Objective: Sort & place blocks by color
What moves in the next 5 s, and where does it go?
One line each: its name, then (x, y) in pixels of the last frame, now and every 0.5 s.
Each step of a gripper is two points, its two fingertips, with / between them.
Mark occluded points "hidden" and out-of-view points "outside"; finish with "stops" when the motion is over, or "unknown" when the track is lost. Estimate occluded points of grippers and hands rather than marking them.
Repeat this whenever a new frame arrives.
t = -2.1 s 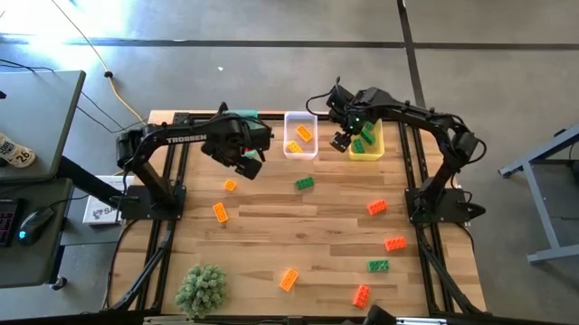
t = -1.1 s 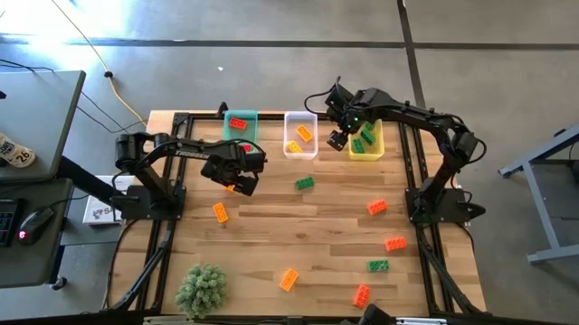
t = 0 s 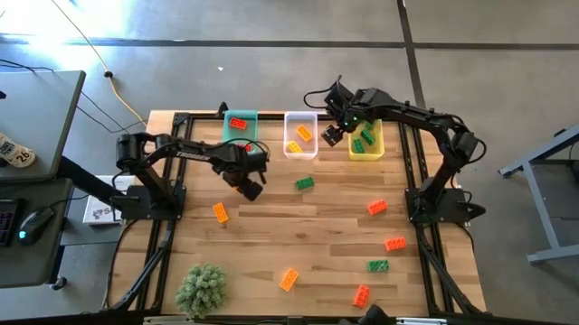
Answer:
small orange block: (235, 185) hidden hidden hidden (304, 139) stops
robot's left gripper: (237, 185)/(242, 188) (282, 161)/(285, 165) (289, 132)/(294, 135) (293, 135)/(298, 138) (294, 129)/(301, 134) (289, 124)/(296, 130) (283, 148)/(289, 156) (282, 169)/(286, 179) (282, 167)/(286, 178) (281, 165)/(286, 175) (281, 162)/(287, 173)
robot's right gripper: (331, 136)/(341, 127) (326, 131)/(338, 124) (319, 124)/(330, 118) (319, 125)/(330, 119) (328, 143)/(338, 136) (346, 174)/(352, 163) (356, 193)/(357, 179) (355, 204)/(351, 189) (372, 207)/(369, 192) (380, 211)/(375, 196) (377, 212)/(373, 198)

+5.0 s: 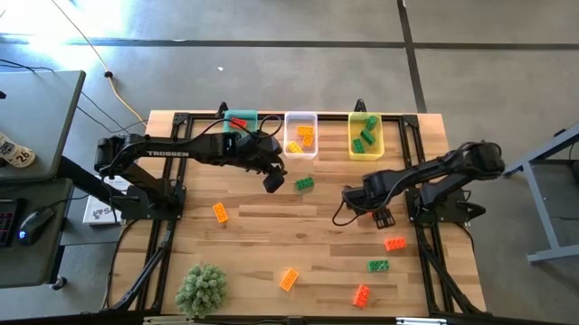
red block: (377, 207) (378, 207) (378, 208) (351, 197) (321, 171) (313, 138) (307, 128) (306, 128) (308, 135) (305, 142) (300, 142)
robot's left gripper: (281, 162)/(287, 173) (281, 162)/(286, 173) (281, 162)/(286, 173) (282, 163)/(286, 173) (291, 154)/(294, 165) (298, 139)/(301, 150) (300, 128)/(304, 139) (304, 128)/(306, 139) (305, 137)/(307, 149) (307, 143)/(308, 156) (307, 143)/(308, 150)
robot's right gripper: (377, 212)/(373, 198) (375, 214)/(371, 201) (374, 214)/(373, 208) (343, 205)/(344, 199) (320, 177)/(321, 170) (310, 142)/(311, 135) (304, 132)/(304, 125) (303, 132)/(303, 126) (306, 138)/(306, 132) (301, 147)/(301, 141) (299, 147)/(300, 140)

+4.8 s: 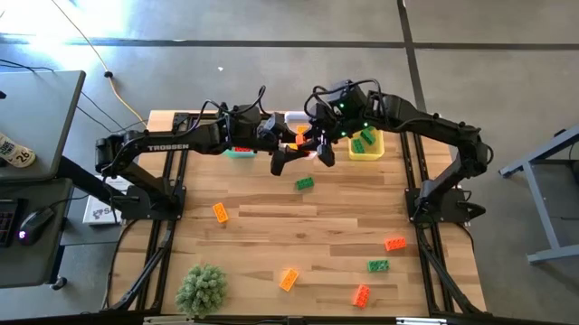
red block: (301, 143) (299, 140) (281, 130) (263, 120) hidden hidden hidden hidden (248, 138) stops
robot's left gripper: (307, 141)/(309, 153) (307, 142)/(308, 148) (283, 134)/(286, 139) (249, 127)/(254, 129) (239, 137)/(245, 139) (239, 140)/(246, 144) (239, 141)/(249, 147) (242, 141)/(251, 146) (245, 136)/(254, 142) stops
robot's right gripper: (299, 148)/(299, 142) (300, 141)/(302, 131) (306, 129)/(308, 115) (303, 137)/(303, 124) (298, 151)/(298, 140) (303, 174)/(302, 162) (303, 185)/(300, 174) (306, 190)/(304, 179) (308, 185)/(307, 180) (316, 152)/(317, 146) (345, 123)/(349, 119)

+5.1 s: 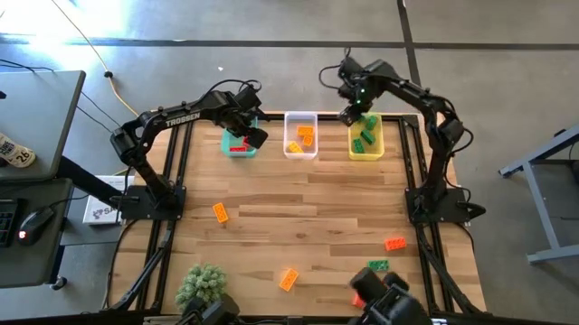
green block: (360, 116) (358, 128) (357, 132) (356, 133) (356, 133) hidden hidden hidden hidden hidden hidden
robot's left gripper: (246, 136)/(255, 141) (253, 147)/(262, 153) (256, 169)/(264, 177) (243, 182)/(251, 190) (233, 197)/(243, 206) (220, 200)/(233, 204) (213, 207)/(226, 207) (211, 214)/(224, 211) (212, 219)/(225, 215) (218, 215)/(226, 212) (240, 203)/(246, 204)
robot's right gripper: (351, 120)/(355, 116) (358, 128)/(362, 125) (359, 131)/(366, 123) (358, 137)/(367, 129) (352, 142)/(361, 133) (346, 151)/(352, 141) (345, 155)/(350, 144) stops

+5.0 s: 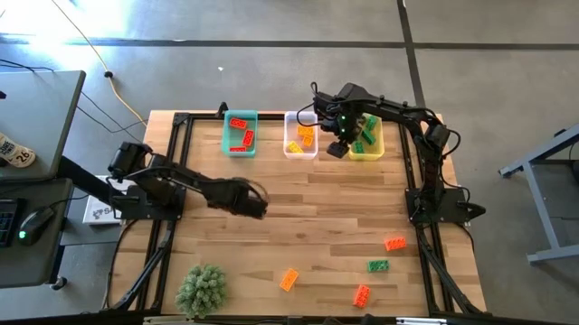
long orange block: hidden hidden (283, 140) (296, 136) (307, 144) stops
robot's left gripper: (238, 204)/(244, 206) (269, 168)/(274, 172) (280, 145)/(284, 148) (290, 137)/(294, 140) (292, 135)/(298, 141) (292, 135)/(297, 143) (283, 157)/(287, 167) (284, 186)/(286, 198) stops
robot's right gripper: (342, 155)/(349, 145) (339, 157)/(348, 148) (334, 171)/(343, 161) (334, 173)/(345, 163) (336, 191)/(348, 180) (345, 222)/(354, 208) (356, 254)/(360, 237) (369, 277)/(369, 258) (384, 263)/(383, 246) (381, 273)/(379, 256) (379, 276)/(377, 260)

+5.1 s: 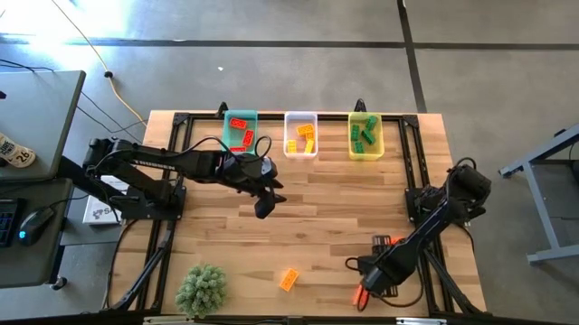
robot's left gripper: (283, 188)/(286, 200) (283, 182)/(287, 194) (282, 167)/(287, 179) (281, 158)/(286, 169) (282, 157)/(285, 170) (280, 163)/(285, 174) (278, 180)/(284, 191) (284, 200)/(289, 209) (286, 198)/(292, 207) (286, 187)/(293, 193) (280, 189)/(287, 196)
robot's right gripper: (379, 276)/(378, 260) (375, 271)/(375, 265) (352, 243)/(354, 237) (344, 173)/(348, 169) (361, 138)/(366, 136) (363, 139)/(371, 137) (358, 140)/(371, 135) (350, 151)/(361, 144) (340, 176)/(347, 166) (347, 222)/(347, 209) (362, 259)/(354, 243)

